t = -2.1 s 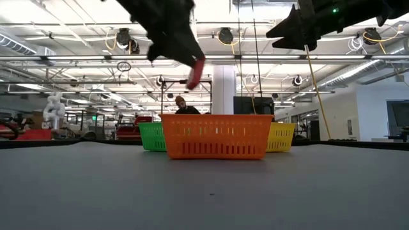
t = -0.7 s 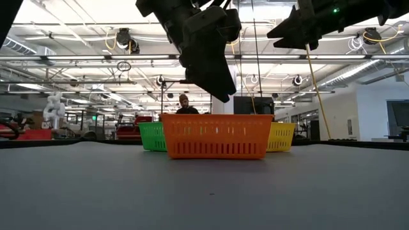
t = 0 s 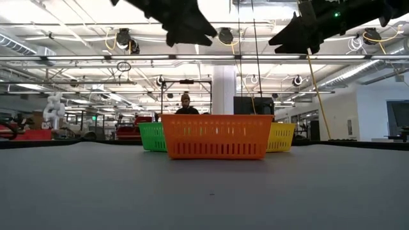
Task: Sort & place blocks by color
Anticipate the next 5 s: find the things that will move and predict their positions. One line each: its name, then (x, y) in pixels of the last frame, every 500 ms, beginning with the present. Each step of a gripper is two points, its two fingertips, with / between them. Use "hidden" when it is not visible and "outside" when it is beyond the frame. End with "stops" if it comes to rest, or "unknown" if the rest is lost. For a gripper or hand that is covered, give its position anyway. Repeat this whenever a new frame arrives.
robot's left gripper: (211, 43)/(216, 35) (195, 25)/(195, 15) (176, 34)/(174, 25) (163, 31)/(160, 22) (148, 10)/(146, 0) outside (144, 6)/outside outside stops
robot's right gripper: (270, 43)/(277, 51) (263, 41)/(267, 53) (290, 51)/(286, 69) (388, 33)/(384, 59) outside outside outside outside outside outside outside

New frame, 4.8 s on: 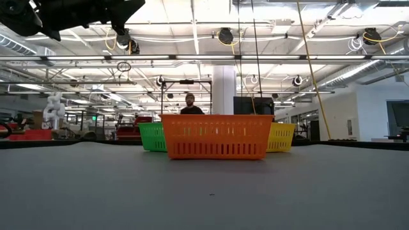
green block: hidden (399, 56) (230, 48) (187, 78) hidden hidden hidden hidden hidden hidden hidden
robot's left gripper: (144, 1)/outside outside (145, 9)/outside (147, 25)/(144, 15) (147, 30)/(144, 20) (147, 32)/(144, 22) (142, 24)/(138, 13) (138, 15)/outside (77, 53)/(46, 36) (33, 110)/outside (5, 113)/outside
robot's right gripper: outside outside (219, 31)/(225, 42) (182, 79)/(188, 87) (180, 92)/(187, 99) (173, 81)/(184, 94) (160, 53)/(167, 70) (179, 57)/(183, 71) (223, 37)/(229, 46) (250, 13)/(253, 27) (250, 16)/(254, 29)

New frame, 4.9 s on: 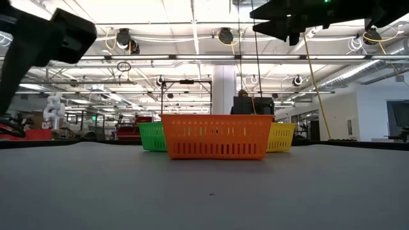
orange rectangular block: hidden hidden hidden hidden hidden (40, 167) (42, 167) (48, 166) (56, 165) (80, 166) (109, 167)
robot's left gripper: (12, 105)/outside (4, 157)/outside outside outside (51, 109)/(24, 108) (58, 81)/(18, 75) (64, 140)/(25, 146) (67, 137)/(30, 146) (80, 138)/(46, 147) (107, 152)/(74, 161) (113, 179)/(81, 187)
robot's right gripper: (250, 15)/(254, 28) (250, 20)/(254, 32) (250, 22)/(254, 34) (250, 22)/(254, 34) (250, 23)/(254, 34) (250, 23)/(254, 34) (250, 24)/(254, 35) (250, 25)/(254, 36) stops

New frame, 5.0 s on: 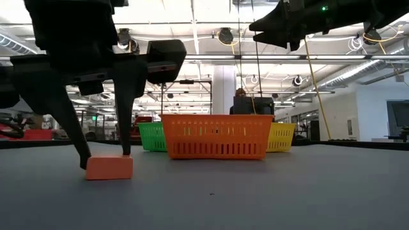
orange rectangular block: (109, 167) (114, 167) (117, 162) (118, 160) (126, 160) (131, 160) (148, 136) (192, 76) (217, 62) (232, 79) (251, 85)
robot's left gripper: (113, 179)/(81, 187) (100, 155)/(99, 155) (118, 143)/(92, 148) (138, 113)/(92, 124) (154, 137)/(111, 148) (139, 170)/(105, 177) (131, 162)/(107, 166) (185, 65)/(173, 59) (220, 66)/(219, 64) (231, 85)/(233, 83) (251, 85)/(256, 82)

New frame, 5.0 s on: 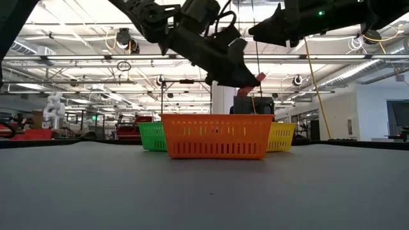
robot's left gripper: (251, 85)/(256, 82) (251, 91)/(260, 86) (217, 57)/(221, 52) (183, 34)/(185, 29) (155, 30)/(155, 24) (126, 28)/(124, 21) (115, 23)/(112, 16) (114, 37)/(112, 31) (99, 28)/(95, 21) (92, 17)/(86, 10) (102, 39)/(98, 34)
robot's right gripper: (250, 32)/(255, 39) (250, 32)/(255, 39) (251, 35)/(257, 43) (251, 25)/(254, 37) (252, 28)/(254, 40) (263, 20)/(263, 36) (303, 9)/(295, 30) (307, 20)/(299, 39) (310, 30)/(303, 46) (309, 29)/(302, 45) (314, 24)/(305, 42)

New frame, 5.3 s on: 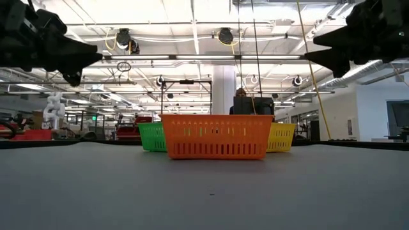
robot's left gripper: (102, 56)/(98, 51) (102, 62)/(98, 57) (102, 63)/(98, 58) (103, 71)/(99, 66) (101, 67)/(97, 63) stops
robot's right gripper: (314, 38)/(307, 54) (316, 61)/(309, 74) (312, 63)/(308, 73) (316, 84)/(316, 84) (318, 61)/(318, 61) stops

